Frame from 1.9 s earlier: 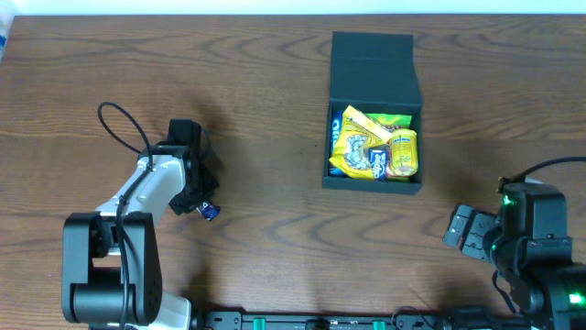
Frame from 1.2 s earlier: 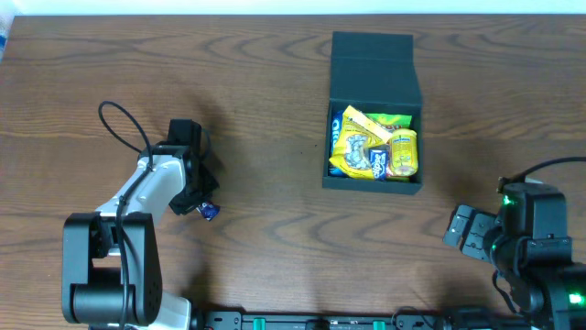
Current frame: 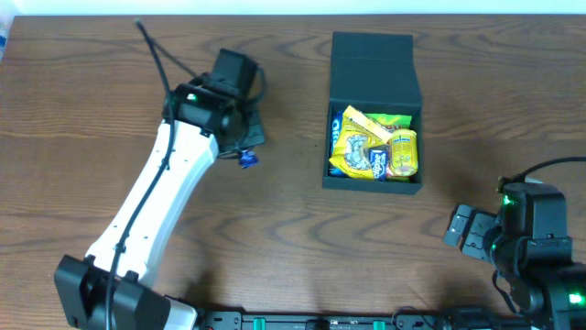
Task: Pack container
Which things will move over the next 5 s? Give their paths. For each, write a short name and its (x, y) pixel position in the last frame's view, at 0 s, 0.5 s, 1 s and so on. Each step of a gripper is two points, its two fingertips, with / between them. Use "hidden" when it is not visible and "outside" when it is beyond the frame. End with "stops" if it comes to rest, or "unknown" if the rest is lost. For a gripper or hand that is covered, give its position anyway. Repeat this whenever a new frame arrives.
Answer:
Dairy Milk chocolate bar: (236, 133) (287, 123) (337, 114) (376, 139) (394, 131) hidden hidden hidden hidden hidden hidden
left gripper: (231, 140)/(246, 134) (280, 127)/(295, 126) (329, 113)/(344, 118) (369, 134)/(380, 144) (389, 124)/(397, 138) (385, 104)/(388, 117) (366, 99)/(369, 112) (376, 110)/(377, 123) (376, 110)/(376, 123) (381, 114)/(380, 128) (383, 115)/(382, 129)

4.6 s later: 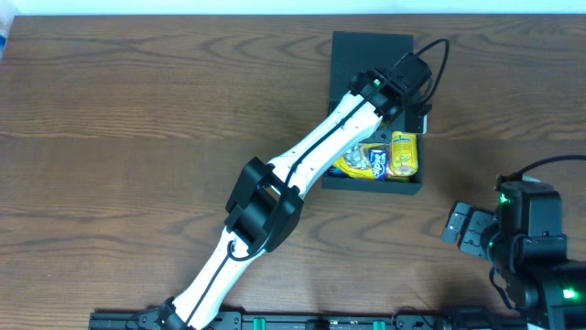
Dairy Milk chocolate bar: hidden hidden (385, 120) (384, 120) (384, 120) (384, 120) (384, 120) (384, 120) (384, 120) (377, 121) (366, 123)
dark green box with hinged lid: (373, 114) (373, 114) (373, 114) (373, 114) (373, 114) (373, 114) (373, 114) (373, 114) (373, 114) (366, 115) (356, 116)
left gripper: (383, 115)/(382, 129) (383, 114)/(382, 129) (383, 113)/(383, 129) (375, 89)/(379, 100) (343, 80)/(345, 89) (309, 72)/(309, 81) (322, 97)/(320, 104) (331, 116)/(337, 121) (327, 128)/(341, 131) (317, 132)/(330, 135) (307, 133)/(317, 136)

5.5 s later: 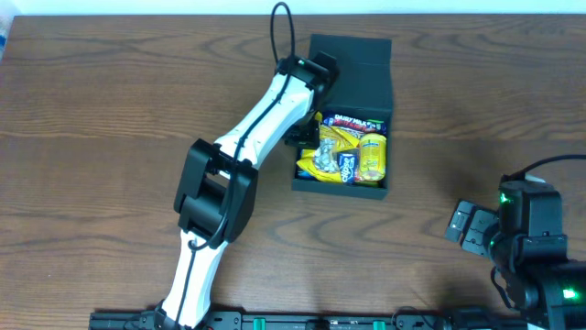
dark green box with hinged lid: (345, 117) (337, 118) (333, 119) (333, 119) (333, 119) (333, 119) (333, 119) (335, 120) (338, 120) (347, 123) (355, 112)
left gripper: (297, 135)/(305, 137) (289, 137)/(298, 138) (287, 138)/(295, 140) (273, 92)/(281, 102) (259, 45)/(267, 63) (268, 30)/(276, 46) (293, 51)/(300, 65) (310, 61)/(317, 74) (325, 66)/(331, 79) (338, 73)/(341, 80) (345, 67)/(347, 73)

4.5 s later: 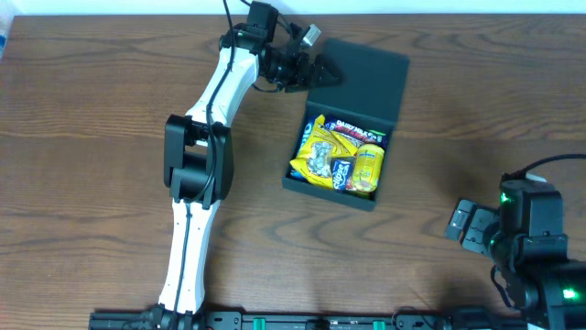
dark green box with hinged lid: (347, 123) (355, 112) (354, 120) (343, 149) (341, 156) stops
left gripper: (338, 73)/(341, 80) (345, 67)/(347, 73) (344, 68)/(345, 75) (329, 88)/(328, 94) (306, 116)/(305, 123) (282, 145)/(280, 154) (275, 164)/(271, 174) (291, 167)/(286, 178) (304, 171)/(300, 180) (275, 154)/(272, 164) (270, 153)/(269, 163)
right gripper: (453, 224)/(458, 213) (453, 223)/(458, 212) (453, 223)/(458, 212) (453, 223)/(458, 212) (446, 225)/(450, 214) (437, 229)/(440, 216) (432, 231)/(434, 217) (432, 232)/(434, 218) (432, 232)/(434, 218) (423, 205)/(426, 194) (407, 174)/(410, 165)

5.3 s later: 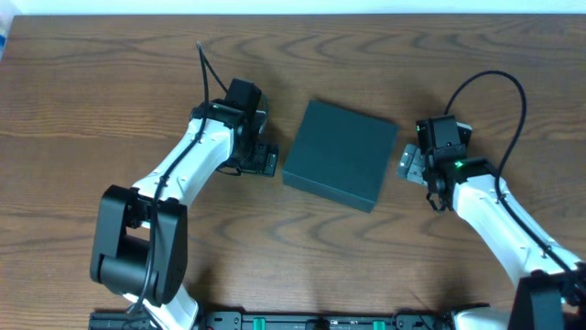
left gripper: (274, 157)/(272, 166) (288, 163)/(286, 171) (292, 171)/(290, 181) (301, 178)/(299, 186) (295, 173)/(293, 182) (288, 170)/(286, 179) (280, 167)/(278, 177) (270, 174)/(264, 181) (257, 195)/(241, 197) (244, 216)/(218, 213) (238, 226)/(208, 220)
right gripper: (401, 165)/(405, 156) (393, 152)/(396, 144) (392, 145)/(396, 136) (393, 140)/(396, 132) (398, 140)/(402, 131) (410, 160)/(414, 149) (423, 184)/(427, 172) (434, 206)/(447, 195) (442, 223)/(477, 217) (451, 241)/(506, 239) (453, 249)/(517, 249)

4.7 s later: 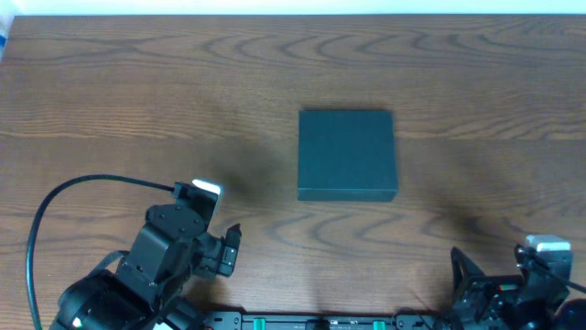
left gripper: (239, 225)/(209, 219) (238, 227)/(207, 221) (237, 228)/(207, 222) (237, 228)/(207, 222) (237, 228)/(207, 222) (237, 228)/(207, 222) (237, 228)/(207, 222) (231, 221)/(189, 214) (225, 213)/(172, 207) (220, 220)/(158, 214) (221, 230)/(158, 225)
right gripper: (454, 247)/(518, 247) (452, 251)/(516, 249) (445, 241)/(506, 241) (436, 222)/(492, 225) (430, 230)/(483, 232) (424, 239)/(475, 239) (418, 247)/(467, 246) stops

